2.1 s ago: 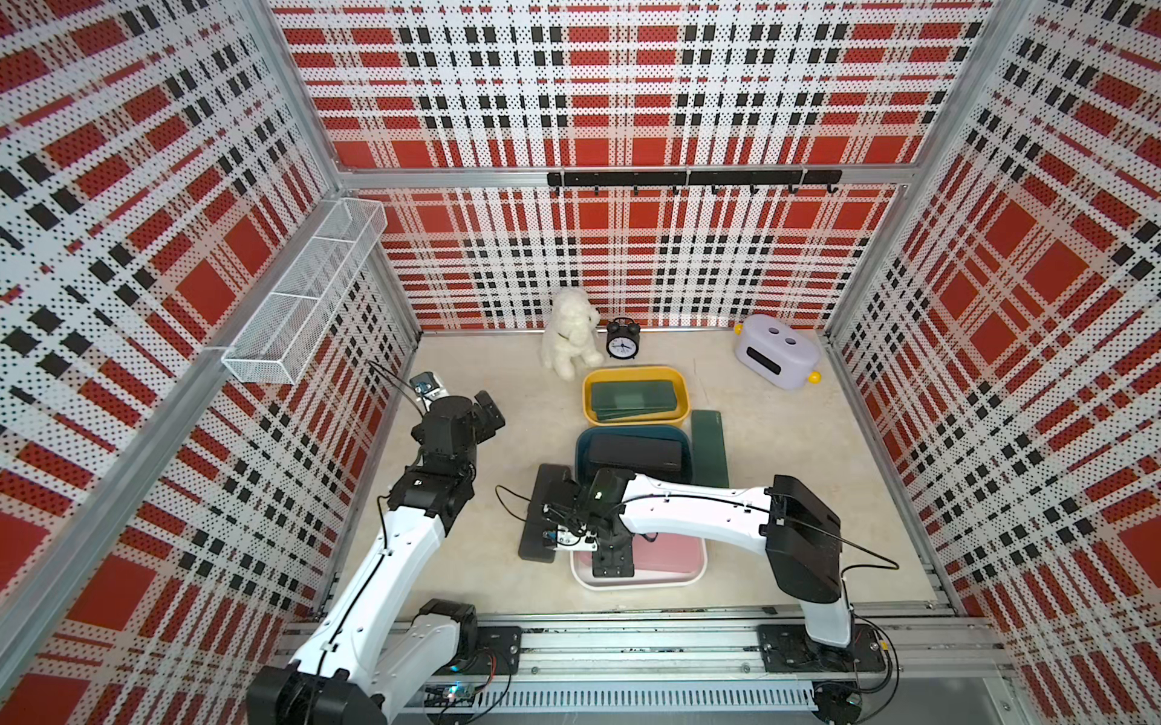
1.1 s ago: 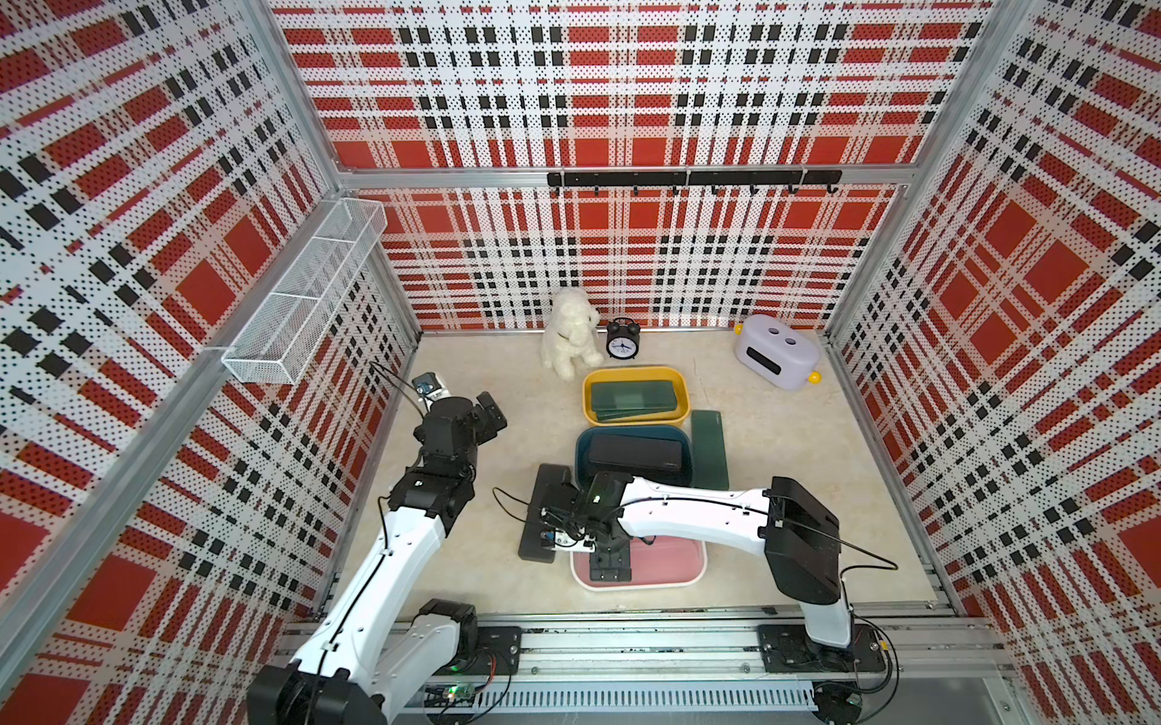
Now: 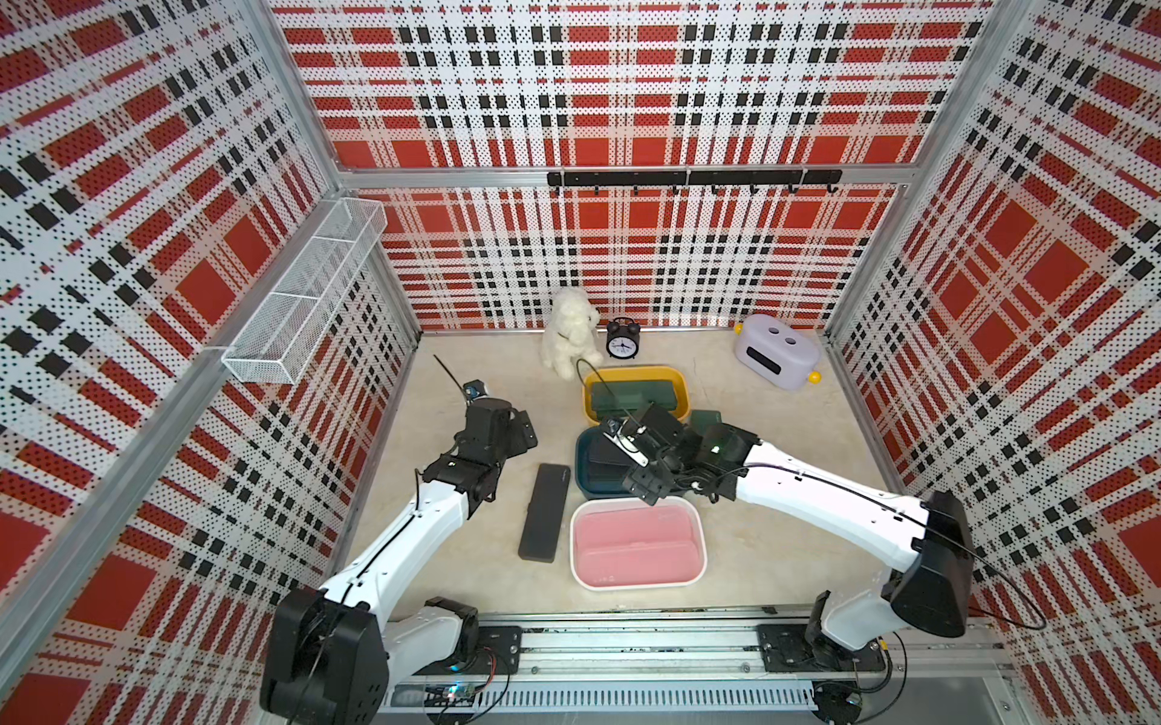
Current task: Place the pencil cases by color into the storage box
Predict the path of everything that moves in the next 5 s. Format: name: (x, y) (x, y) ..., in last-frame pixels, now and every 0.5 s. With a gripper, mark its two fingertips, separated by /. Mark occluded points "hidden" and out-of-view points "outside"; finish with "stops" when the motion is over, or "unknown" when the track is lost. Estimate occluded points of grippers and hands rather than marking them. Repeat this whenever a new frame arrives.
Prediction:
black pencil case: (544, 511) (544, 511) (544, 511) (544, 511) (544, 511) (546, 510) (544, 495) (554, 467) (594, 449) (626, 450) (633, 452)
left gripper: (535, 444)/(526, 415) (559, 452)/(558, 421) (570, 482)/(570, 456) (569, 498)/(558, 481) (564, 508)/(534, 504) (564, 509)/(524, 507) (563, 497)/(526, 495) (572, 474)/(537, 469) (607, 464)/(580, 446) (630, 470)/(620, 440) (639, 472)/(632, 440)
right gripper: (628, 486)/(651, 502) (671, 459)/(695, 479) (689, 460)/(717, 480) (689, 462)/(716, 482) (688, 464)/(715, 484) (688, 464)/(715, 484) (688, 464)/(715, 484) (689, 462)/(715, 482) (699, 453)/(720, 474) (709, 443)/(729, 469) (715, 440)/(733, 469)

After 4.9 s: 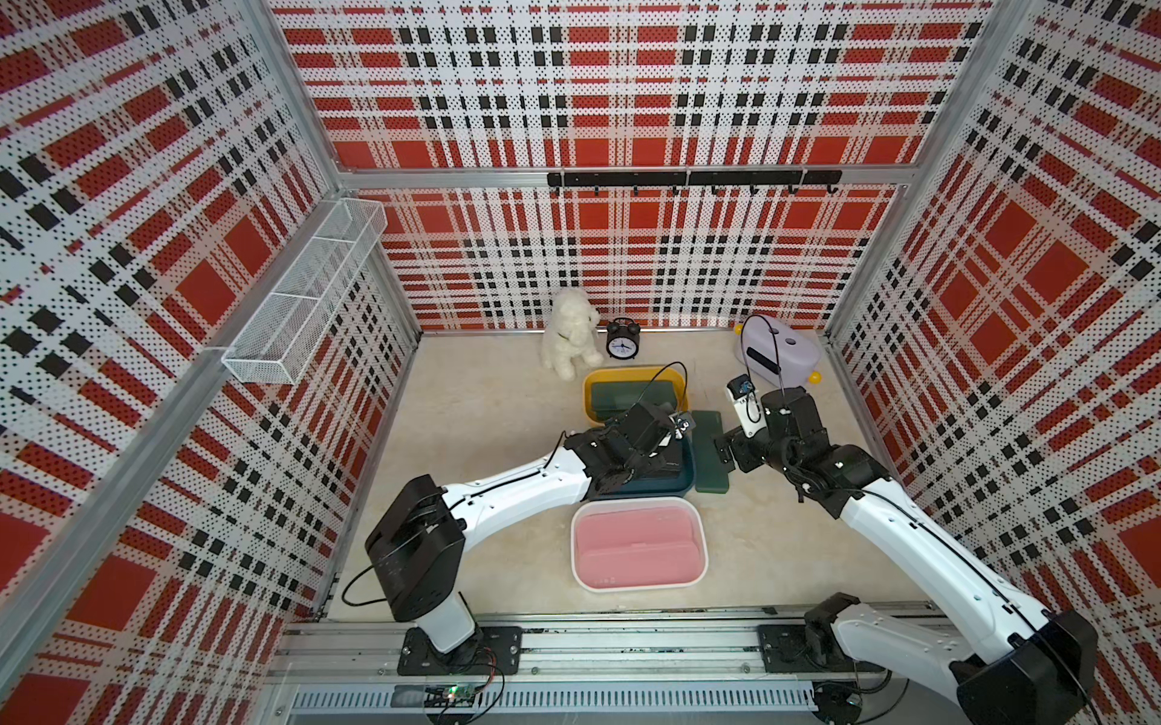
left gripper: (639, 471)/(631, 440) (640, 475)/(637, 440) (640, 477)/(639, 440) (641, 478)/(639, 440) (644, 483)/(640, 440) (645, 487)/(641, 441) (649, 495)/(643, 445) (660, 501)/(654, 453) (668, 495)/(657, 452) (654, 475)/(643, 441) (618, 458)/(623, 428)
right gripper: (715, 440)/(733, 469) (718, 439)/(733, 469) (720, 439)/(733, 469) (720, 439)/(733, 469) (720, 439)/(733, 469) (720, 438)/(733, 469) (722, 437)/(733, 469) (722, 437)/(733, 469) (723, 435)/(734, 468) (718, 430)/(728, 462) (705, 424)/(711, 453)

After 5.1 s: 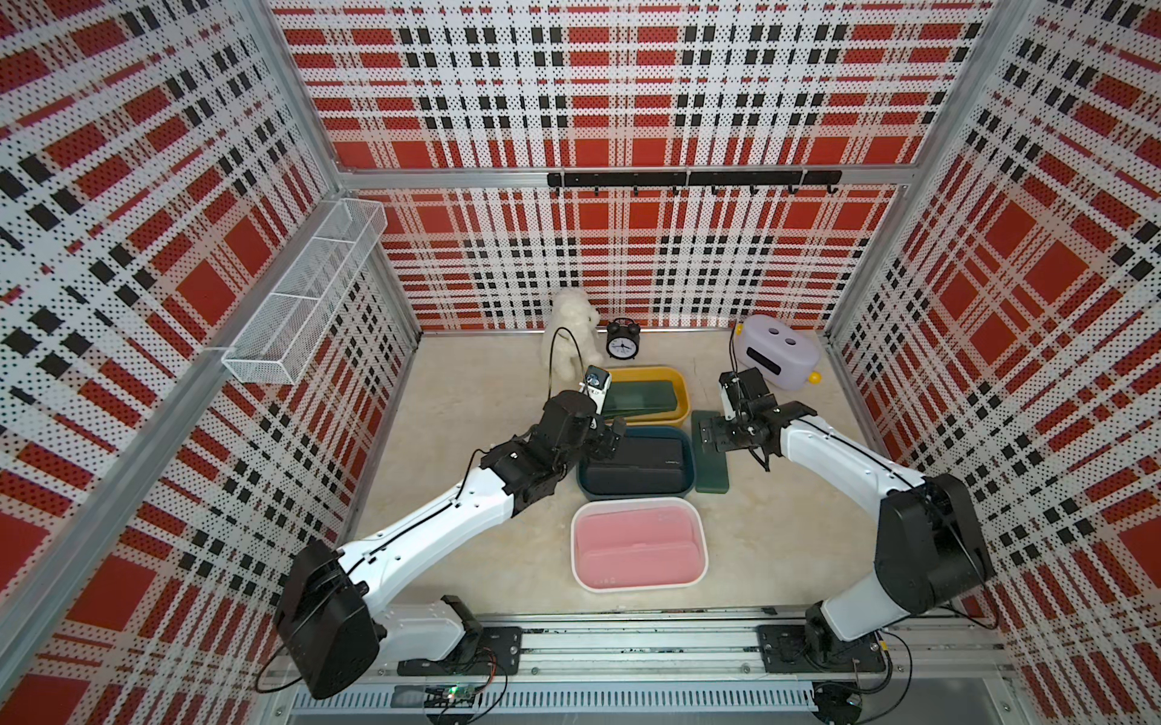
green pencil case: (709, 449) (709, 449) (710, 449) (713, 451) (716, 455) (719, 459) (723, 452) (726, 421) (703, 392) (654, 384) (640, 390)
left gripper: (611, 455)/(619, 426) (605, 451)/(614, 420) (604, 451)/(614, 419) (606, 451)/(616, 419) (610, 451)/(619, 420) (609, 452)/(620, 421) (606, 453)/(616, 421) (598, 451)/(604, 414) (586, 447)/(590, 411) (578, 446)/(585, 407) (574, 444)/(579, 404)
right gripper: (702, 422)/(708, 451) (695, 424)/(718, 440) (690, 428)/(728, 432) (691, 431)/(731, 433) (694, 435)/(734, 436) (698, 439)/(737, 439) (703, 434)/(741, 433) (706, 413)/(742, 403) (691, 397)/(717, 376) (651, 397)/(664, 369) (638, 403)/(649, 374)

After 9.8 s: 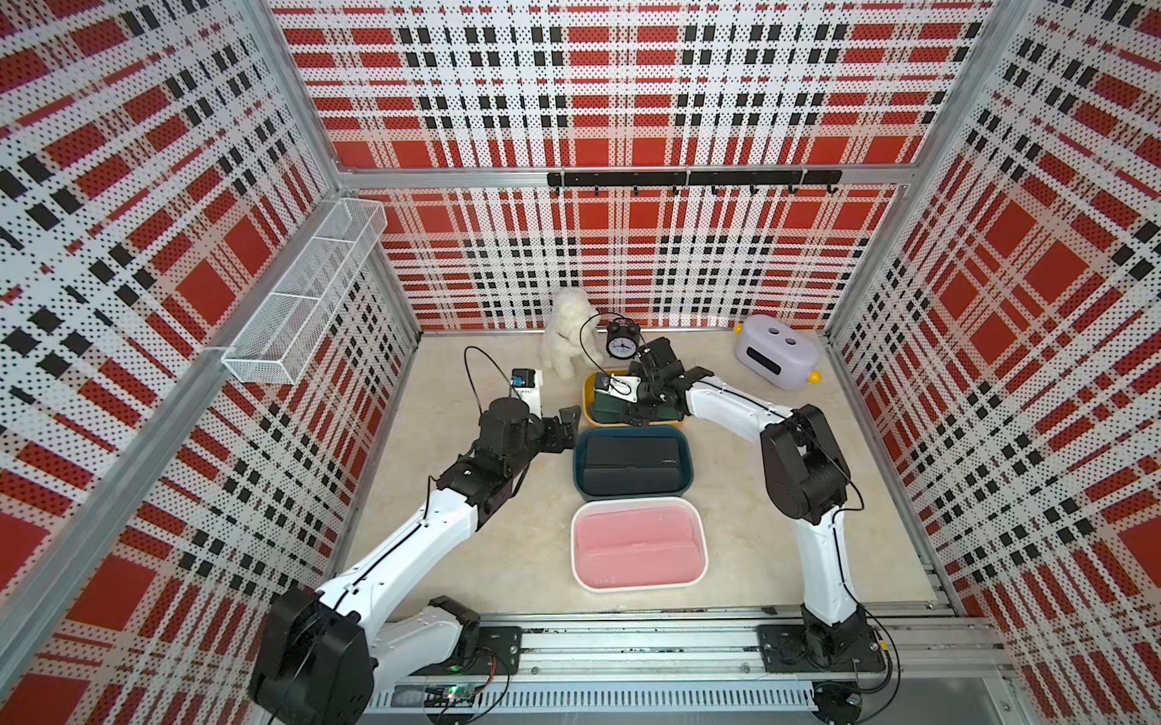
left gripper: (575, 446)/(580, 408) (575, 442)/(580, 404) (575, 442)/(580, 402) (575, 442)/(580, 402) (575, 442)/(580, 402) (575, 442)/(580, 402) (575, 440)/(580, 402) (575, 440)/(580, 402) (575, 440)/(579, 401) (575, 440)/(579, 401) (535, 453)/(530, 415)
right gripper: (629, 424)/(635, 386) (626, 424)/(635, 386) (631, 399)/(651, 404) (637, 406)/(657, 412) (639, 409)/(659, 417) (640, 411)/(660, 419) (640, 419)/(659, 428) (640, 412)/(660, 422) (640, 405)/(661, 416) (640, 399)/(662, 410) (692, 413)/(707, 432)

